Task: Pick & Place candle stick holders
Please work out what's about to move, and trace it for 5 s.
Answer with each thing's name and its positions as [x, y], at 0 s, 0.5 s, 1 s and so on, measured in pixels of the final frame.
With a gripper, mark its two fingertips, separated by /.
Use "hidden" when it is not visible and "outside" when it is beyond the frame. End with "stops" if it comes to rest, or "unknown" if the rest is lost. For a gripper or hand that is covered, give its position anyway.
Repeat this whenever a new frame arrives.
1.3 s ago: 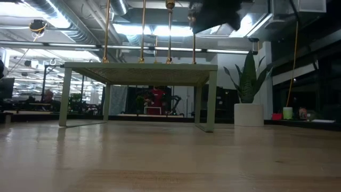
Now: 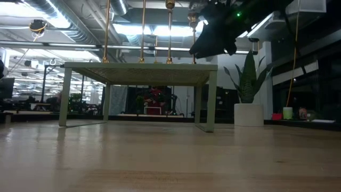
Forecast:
robot's right gripper: [190, 54]/[196, 58] [191, 56]/[192, 56] [194, 58]/[195, 59] [198, 57]/[198, 57] [202, 31]/[202, 32] outside [245, 16]/[244, 17] [243, 42]/[242, 43] [248, 48]/[248, 49] [255, 41]/[254, 42] [257, 43]/[256, 43]

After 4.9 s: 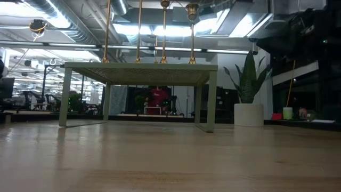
robot's left gripper: outside outside [96, 20]/[89, 8] [90, 44]/[84, 34] [88, 54]/[82, 44] stops
robot's right gripper: [257, 42]/[256, 43] [256, 43]/[256, 44] [253, 46]/[253, 47] [252, 48]/[252, 49] [252, 60]/[252, 60] [252, 65]/[252, 66] stops

